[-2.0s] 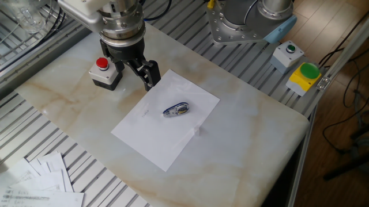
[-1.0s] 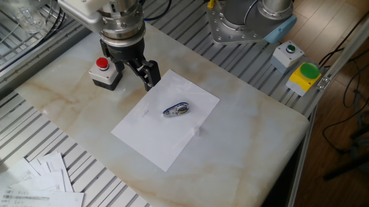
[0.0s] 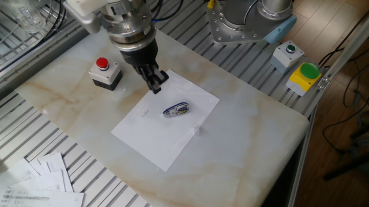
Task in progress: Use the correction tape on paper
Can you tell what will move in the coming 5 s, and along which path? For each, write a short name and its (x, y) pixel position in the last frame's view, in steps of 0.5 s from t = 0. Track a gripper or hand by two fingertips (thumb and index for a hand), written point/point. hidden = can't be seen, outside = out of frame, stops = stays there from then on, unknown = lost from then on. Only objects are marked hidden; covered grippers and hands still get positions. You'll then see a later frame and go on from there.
gripper: (156, 89)/(156, 89) (151, 88)/(151, 88) (153, 90)/(153, 90) (168, 90)/(168, 90) (172, 84)/(172, 83) (167, 77)/(166, 76) (161, 75)/(161, 75) (164, 78)/(162, 77) (180, 91)/(169, 81) (176, 96)/(172, 92) (174, 93)/(173, 93)

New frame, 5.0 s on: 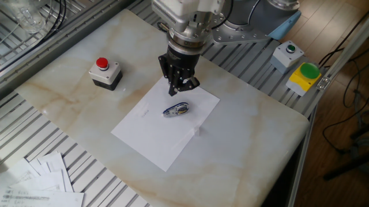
blue and clear correction tape: (176, 110) (176, 110) (176, 110) (176, 110) (176, 110) (176, 110) (176, 110) (176, 110) (176, 110) (181, 107) (207, 92)
black pen: hidden hidden hidden hidden hidden hidden hidden hidden (272, 158) (224, 104) (238, 90)
hand on the right: outside outside outside outside outside outside outside outside (244, 162)/(243, 139) (202, 112)/(203, 91) (216, 97)/(217, 81)
gripper: (174, 93)/(173, 93) (168, 97)/(167, 97) (176, 102)/(167, 91) (182, 104)/(174, 94) (182, 105)/(173, 94) (180, 105)/(172, 94) (179, 109)/(171, 98) (180, 112)/(173, 100) stops

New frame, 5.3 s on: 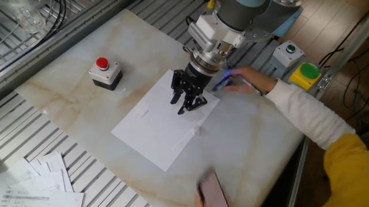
blue and clear correction tape: (223, 83) (218, 74) (155, 87) (153, 92) (150, 97) stops
black smartphone: (214, 194) (149, 162) (145, 164) stops
black pen: (247, 82) (234, 80) (179, 77) (171, 81) (162, 86) stops
hand on the left: (203, 205)/(197, 190) (140, 163)/(127, 159) (133, 168)/(125, 166) stops
hand on the right: (225, 89)/(225, 75) (212, 83)/(214, 71) (157, 91)/(153, 82) (155, 97)/(148, 90) (152, 102)/(143, 98) (153, 103)/(144, 101) stops
gripper: (180, 113)/(173, 103) (181, 112)/(174, 102) (182, 110)/(175, 101) (182, 108)/(175, 99) (184, 105)/(176, 96) (186, 95)/(178, 87) (186, 83)/(177, 75) (185, 78)/(176, 70) stops

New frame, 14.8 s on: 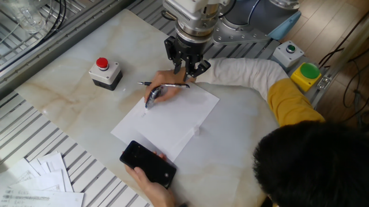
blue and clear correction tape: (153, 97) (154, 95) (150, 90) (150, 87) (151, 89) (157, 99) (169, 90) (181, 81) (179, 79) (177, 79) (175, 79)
black pen: (164, 85) (165, 83) (164, 78) (163, 75) (163, 76) (164, 85) (170, 76) (175, 67) (174, 66) (180, 61) (187, 55)
hand on the right: (155, 101)/(145, 100) (155, 99)/(146, 99) (152, 94)/(143, 92) (151, 92)/(143, 89) (153, 95)/(145, 91) (160, 105)/(150, 101) (172, 95)/(162, 91) (185, 86)/(175, 82) (188, 86)/(172, 80) (190, 79)/(171, 74) (190, 68)/(171, 67)
gripper: (187, 79)/(177, 71) (187, 79)/(177, 71) (187, 79)/(177, 71) (187, 79)/(177, 71) (187, 79)/(177, 71) (187, 78)/(178, 71) (188, 79)/(179, 72) (187, 78)/(178, 71) (185, 76)/(180, 72) (182, 74)/(182, 74) (175, 77)/(174, 77)

